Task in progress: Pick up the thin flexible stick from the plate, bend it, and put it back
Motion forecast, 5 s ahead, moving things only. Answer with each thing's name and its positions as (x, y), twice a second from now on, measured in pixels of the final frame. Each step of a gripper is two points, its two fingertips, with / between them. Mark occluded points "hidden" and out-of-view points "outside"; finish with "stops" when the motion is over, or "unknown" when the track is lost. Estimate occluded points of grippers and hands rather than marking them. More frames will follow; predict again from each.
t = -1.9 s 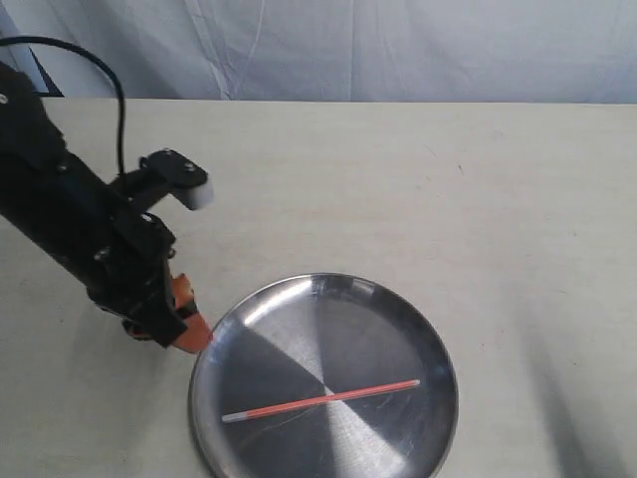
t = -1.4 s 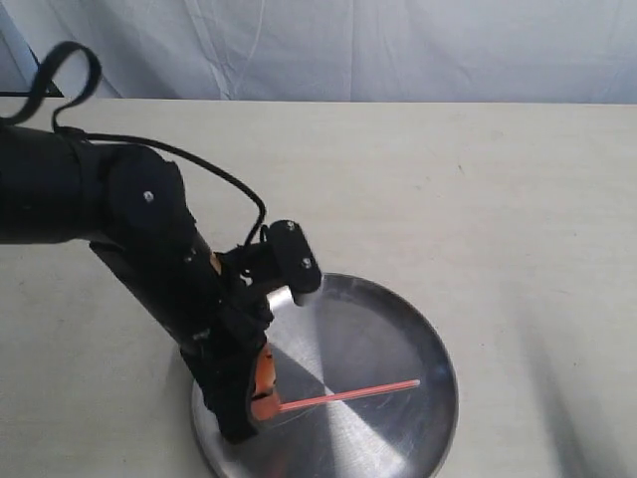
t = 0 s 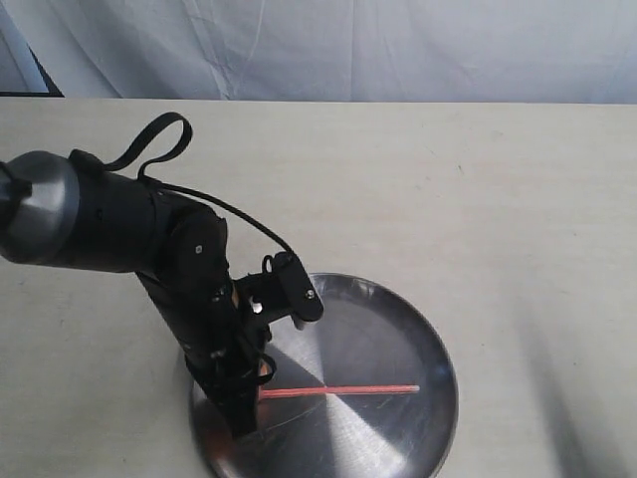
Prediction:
thin orange flexible stick: (320, 391) (311, 364) (319, 345) (320, 365) (315, 366) (315, 366) (319, 353) (327, 331) (335, 310) (369, 288) (414, 285)
robot's left gripper: (247, 396)/(252, 414) (249, 400)/(250, 403) (261, 367)/(262, 370) (282, 341)/(282, 342) (251, 355)/(251, 359) (256, 357)/(262, 397) (257, 380)/(259, 398) (263, 372)/(264, 375) (276, 347)/(277, 351) (306, 322)/(308, 326) (345, 346)/(346, 349)
robot's right gripper: outside outside outside outside outside outside outside outside (605, 300)/(607, 306) (603, 265)/(591, 313) (599, 263)/(579, 311)

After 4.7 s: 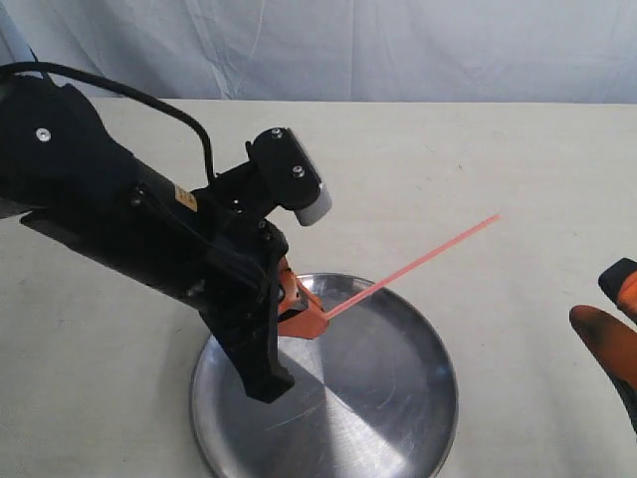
thin orange flexible stick: (390, 279) (430, 290) (437, 279) (444, 269) (452, 265) (459, 282) (465, 281) (462, 252) (470, 250) (483, 255) (498, 258)
robot's left gripper: (323, 325)/(324, 329) (348, 346)/(349, 349) (351, 337)/(352, 340) (352, 332)/(353, 335) (374, 317)/(376, 320) (377, 333)/(379, 336) (371, 336)/(385, 383) (378, 362)/(380, 367) (403, 343)/(418, 378) (420, 361)/(422, 364) (455, 369)/(456, 373)
robot's right gripper: (600, 263)/(581, 313) (611, 251)/(595, 298) (543, 221)/(552, 272) (509, 192)/(527, 240) (498, 193)/(518, 237) (506, 212)/(511, 221) (506, 215)/(507, 218) (502, 172)/(503, 175) (504, 169)/(505, 171) (503, 172)/(504, 175) (505, 184)/(507, 186)

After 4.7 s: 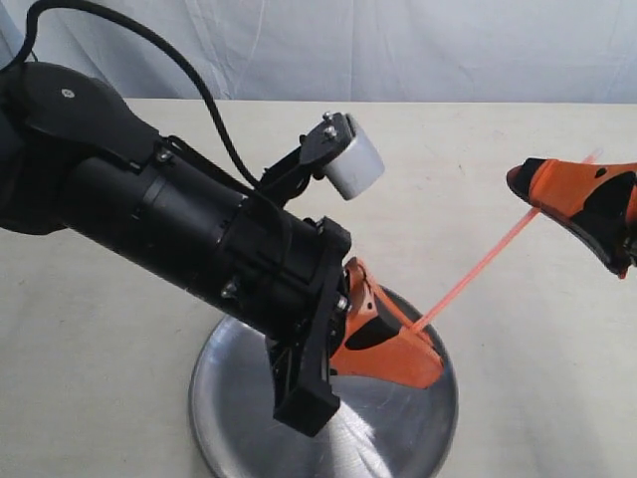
thin orange flexible stick: (490, 258) (503, 259) (502, 249) (505, 223) (495, 217) (483, 216) (478, 212) (475, 214) (467, 235) (459, 265) (449, 289)
robot's left gripper: (441, 371)/(442, 375) (468, 361)/(469, 365) (495, 330)/(496, 333) (508, 261)/(510, 264) (497, 231)/(499, 234) (463, 201)/(465, 203) (469, 184)/(471, 186) (466, 192)/(468, 194) (470, 215)/(473, 216) (481, 258)/(484, 258) (481, 291)/(483, 291)
robot's right gripper: (505, 175)/(506, 177) (504, 188)/(506, 190) (482, 207)/(484, 208) (478, 214)/(480, 215) (468, 232)/(470, 233) (462, 243)/(463, 244) (456, 244)/(458, 245) (448, 250)/(449, 250) (436, 265)/(438, 263) (420, 293)/(422, 289) (402, 325)/(404, 320)

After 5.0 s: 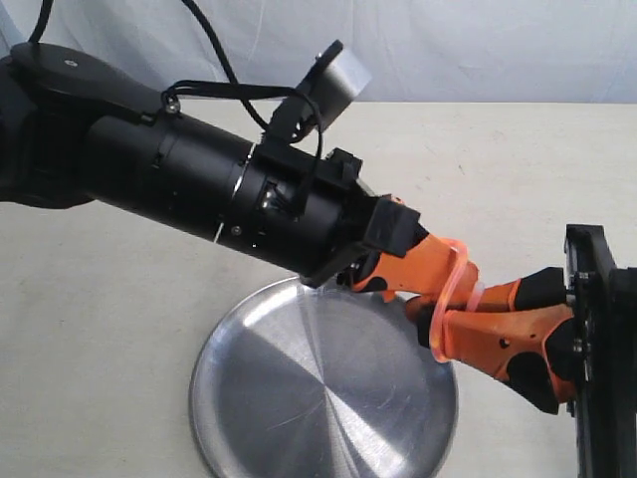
thin orange flexible stick: (449, 289) (446, 287) (447, 277) (450, 254) (445, 265) (439, 265) (416, 257) (400, 269) (392, 293) (355, 339) (347, 370)
robot's left gripper: (481, 291)/(483, 291) (469, 282)/(471, 281) (471, 280)/(473, 279) (478, 245)/(480, 246) (469, 254)/(471, 256) (461, 250)/(462, 252) (426, 231)/(428, 233) (361, 236)/(398, 274) (195, 162)/(238, 180) (194, 167)/(235, 182) (201, 173)/(228, 184)
robot's right gripper: (402, 325)/(404, 320) (401, 325)/(403, 319) (400, 317)/(402, 312) (402, 274)/(404, 273) (377, 295)/(378, 297) (372, 299)/(373, 300) (375, 288)/(376, 290) (378, 286)/(379, 288) (435, 258)/(437, 259) (381, 287)/(384, 287) (367, 298)/(402, 295)

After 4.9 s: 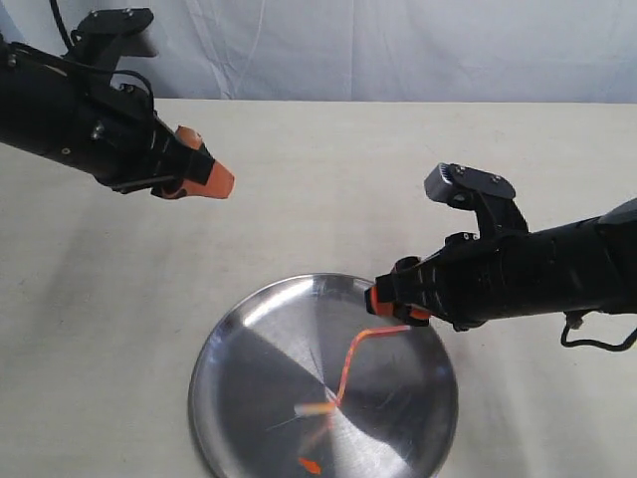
thin orange flexible stick: (347, 368) (345, 377) (333, 370) (327, 365) stops
robot's left gripper: (196, 174)/(235, 189) (182, 143)/(182, 143) (75, 197)/(75, 197) (75, 219)/(76, 219) (74, 219)/(75, 219) (74, 219)/(75, 219) (74, 219)/(74, 219) (74, 219)/(74, 219) (4, 192)/(4, 192) outside outside
robot's right gripper: (362, 303)/(403, 300) (424, 243)/(424, 243) (519, 245)/(519, 245) (535, 248)/(535, 248) outside outside outside stops

